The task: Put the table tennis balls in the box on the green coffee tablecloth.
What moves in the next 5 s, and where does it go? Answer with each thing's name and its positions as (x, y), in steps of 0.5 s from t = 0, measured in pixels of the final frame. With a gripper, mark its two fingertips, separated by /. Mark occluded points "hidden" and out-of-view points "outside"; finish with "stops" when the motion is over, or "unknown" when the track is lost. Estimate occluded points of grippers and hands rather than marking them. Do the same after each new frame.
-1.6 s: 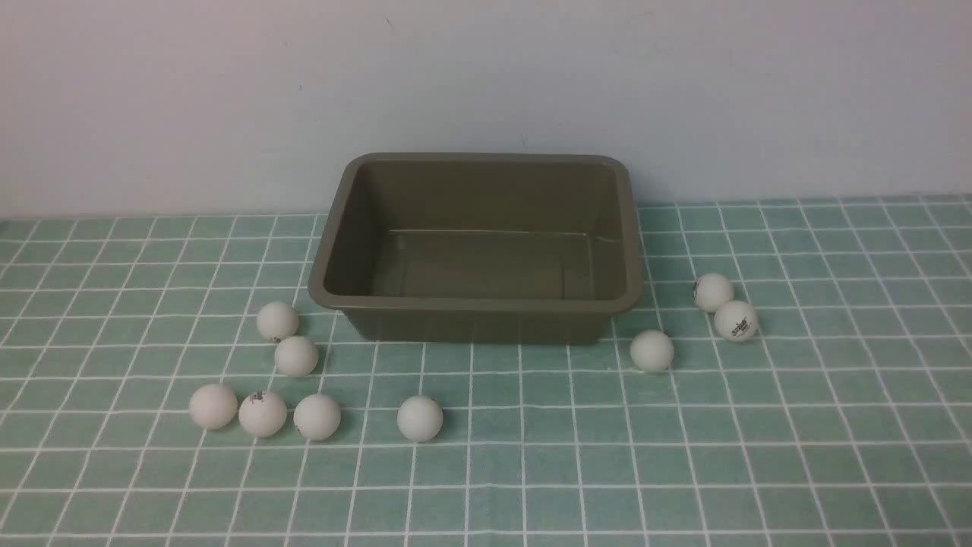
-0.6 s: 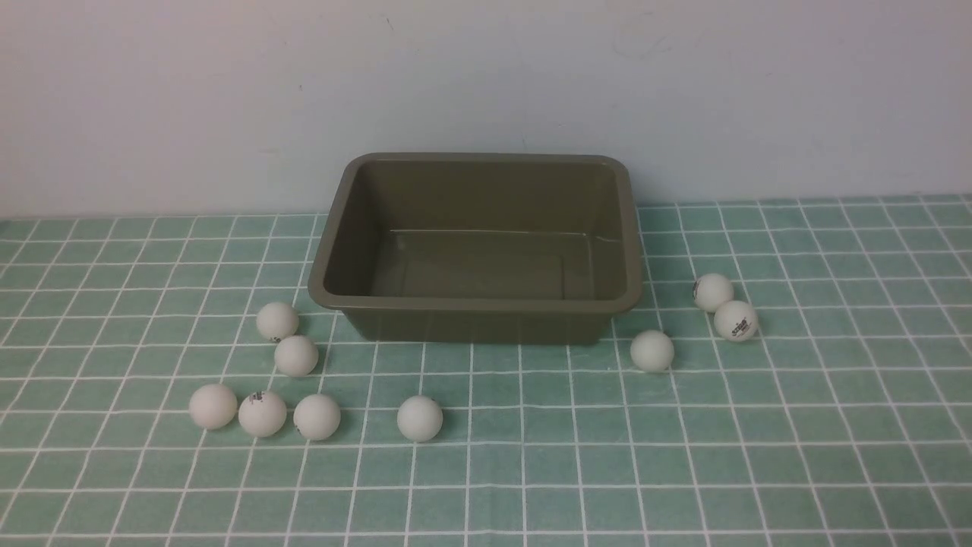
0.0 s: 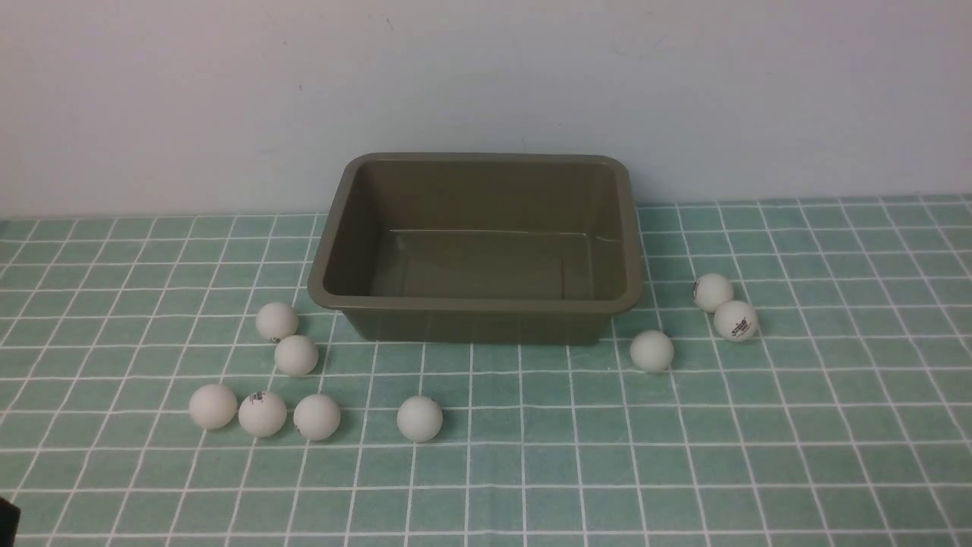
white table tennis ball: (213, 406) (213, 406) (213, 406) (213, 406) (213, 406) (213, 406) (213, 406) (213, 406) (213, 406) (211, 406) (228, 389)
robot's left gripper: outside outside outside outside outside outside (82, 335)/(85, 335) (143, 351)/(154, 352) (158, 365)/(206, 373) (183, 394)/(230, 400) (192, 401)/(234, 405)

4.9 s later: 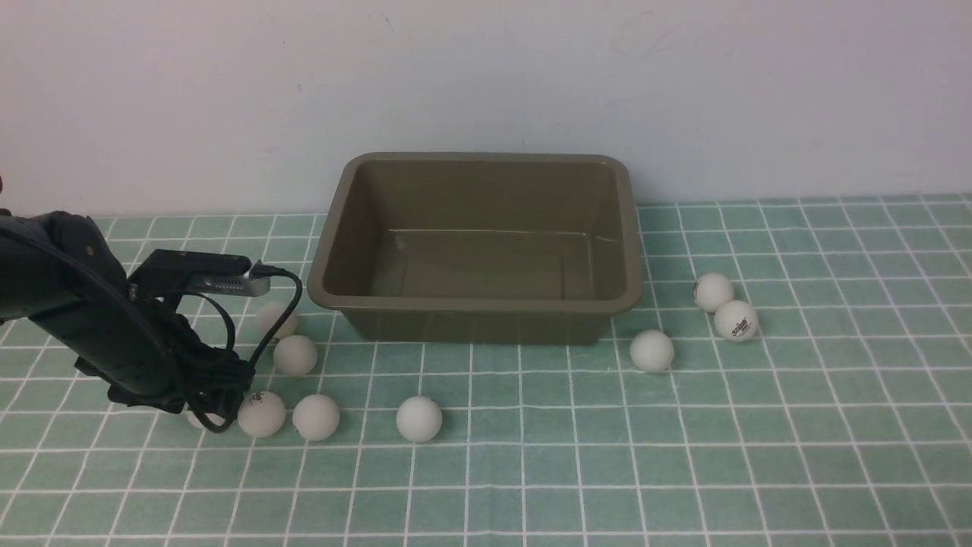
white table tennis ball: (208, 407) (283, 338) (357, 268) (413, 235) (431, 275) (446, 286) (460, 291) (472, 293) (478, 290) stops
robot's left gripper: (189, 402)/(235, 407) (190, 356)/(227, 361) (342, 173)/(376, 182) (421, 235)/(454, 251) (303, 170)/(345, 195) (196, 167)/(246, 173) (210, 311)/(257, 314) (243, 302)/(287, 302) (252, 298)/(295, 298) stops

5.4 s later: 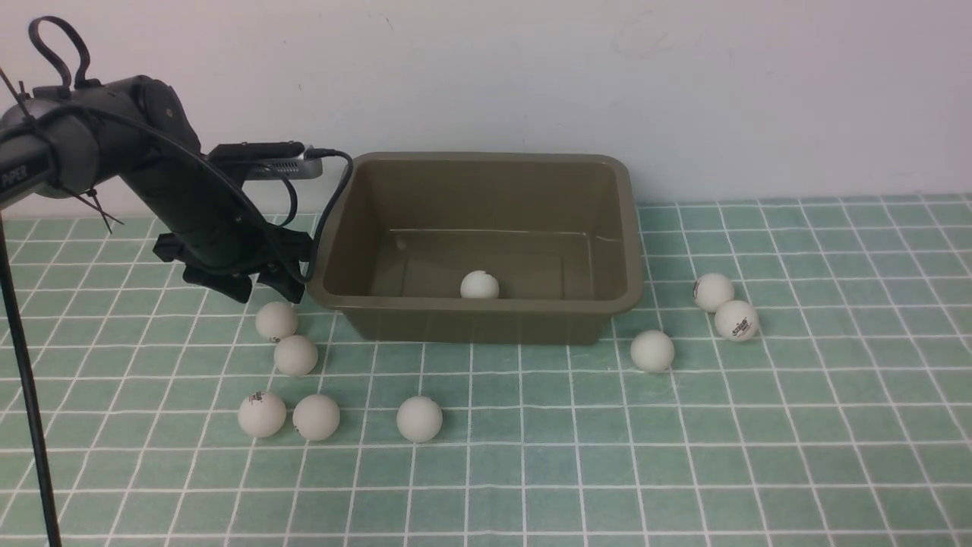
white table tennis ball: (480, 289) (480, 289) (480, 289) (480, 289) (485, 286) (515, 268) (565, 239) (577, 229) stops
white table tennis ball: (276, 321) (275, 321) (252, 311) (266, 206) (399, 229) (406, 300) (383, 308) hidden hidden hidden hidden
robot's left gripper: (257, 313)/(299, 313) (261, 325)/(299, 325) (245, 316)/(278, 319) (216, 214)/(253, 218) (380, 201)/(413, 207) (422, 238)/(465, 257) (288, 137)/(344, 151) (243, 301)/(298, 313) (261, 307)/(307, 331) (280, 334)/(323, 357) (283, 340)/(325, 363)

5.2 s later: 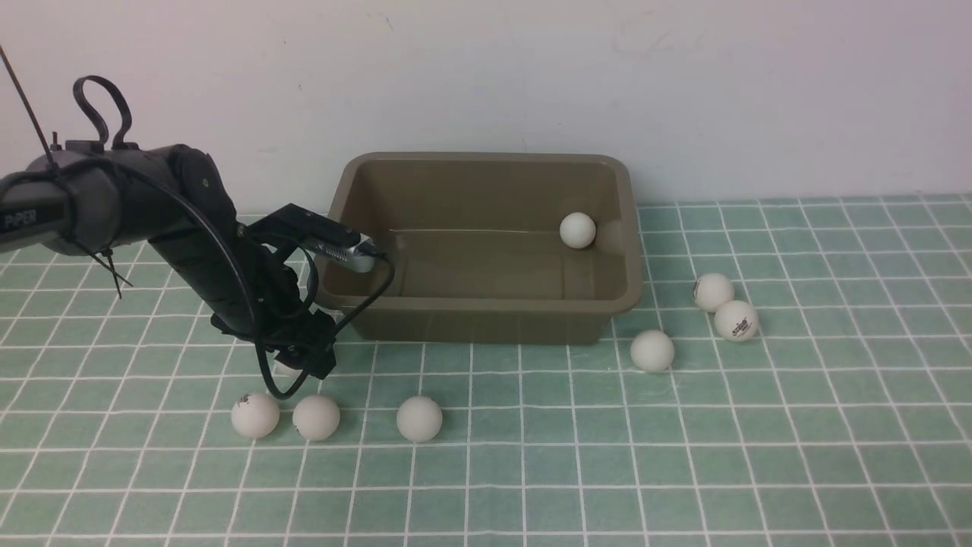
white table tennis ball: (577, 229) (577, 229) (577, 229) (577, 229) (577, 229) (577, 229) (578, 237) (579, 252) (571, 270) (573, 274) (571, 264)
white table tennis ball: hidden hidden hidden hidden hidden (392, 310) (464, 307) (521, 309) (530, 310) (511, 308) (502, 308)
white table tennis ball: hidden hidden (191, 319) hidden hidden (504, 270) (566, 305) hidden hidden hidden hidden
robot's left gripper: (284, 346)/(326, 369) (291, 353)/(318, 368) (213, 317)/(243, 337) (264, 236)/(301, 250) (375, 228)/(409, 244) (371, 224)/(413, 244) (189, 269)/(242, 291) (215, 358)/(262, 379) (233, 371)/(277, 392) (226, 388)/(268, 410) (232, 401)/(272, 422)

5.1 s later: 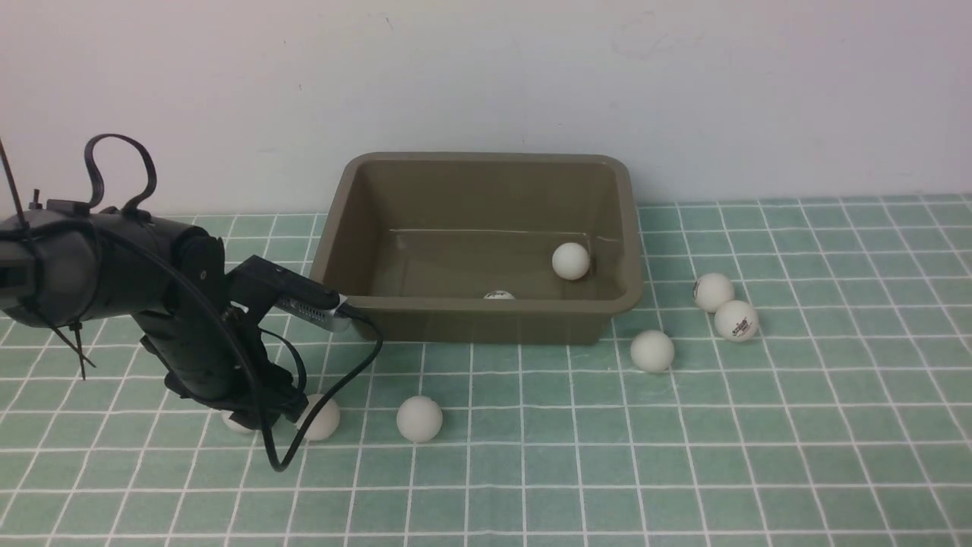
white table tennis ball: (243, 412) (185, 398) (265, 257) (358, 258) (379, 291) (381, 292) (387, 280) stops
white table tennis ball: (316, 416) (316, 416) (316, 416) (316, 416) (316, 416) (316, 416) (316, 416) (316, 417) (316, 418) (336, 337) (355, 256)
robot's left gripper: (235, 402)/(269, 420) (174, 387)/(210, 408) (285, 204)/(322, 216) (357, 235)/(391, 247) (357, 229)/(396, 245) (280, 252)/(325, 271) (274, 332)/(319, 350) (295, 388)/(336, 403) (302, 406)/(344, 420) (303, 418)/(337, 429) (335, 264)/(371, 274)

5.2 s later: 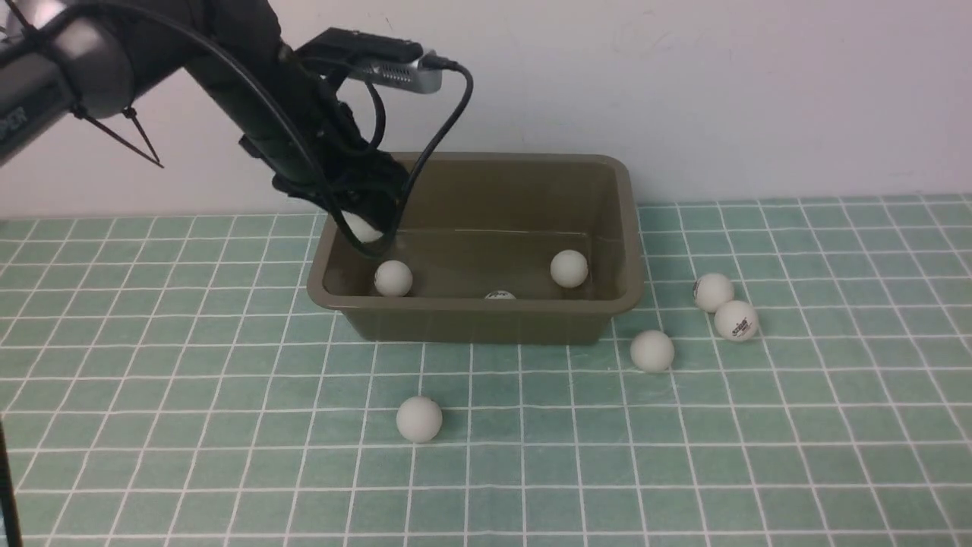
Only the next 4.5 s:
white table tennis ball: (500, 308) (504, 308) (521, 309) stops
white table tennis ball: (393, 278) (442, 299) (472, 308) (484, 308) (488, 308) hidden hidden hidden (491, 308) (491, 308)
white table tennis ball: (363, 223) (380, 247) (390, 252) hidden hidden hidden hidden hidden hidden hidden
white table tennis ball: (419, 418) (419, 418) (419, 418) (419, 418) (419, 418) (419, 418) (419, 418) (413, 419) (454, 266) (471, 266)
robot's left gripper: (348, 217)/(383, 227) (389, 228)/(429, 239) (383, 228)/(425, 236) (386, 288)/(430, 303) (381, 401)/(424, 425) (399, 385)/(440, 409) (404, 409)/(444, 432) (402, 430)/(434, 447) (446, 278)/(479, 294) (464, 195)/(494, 217)

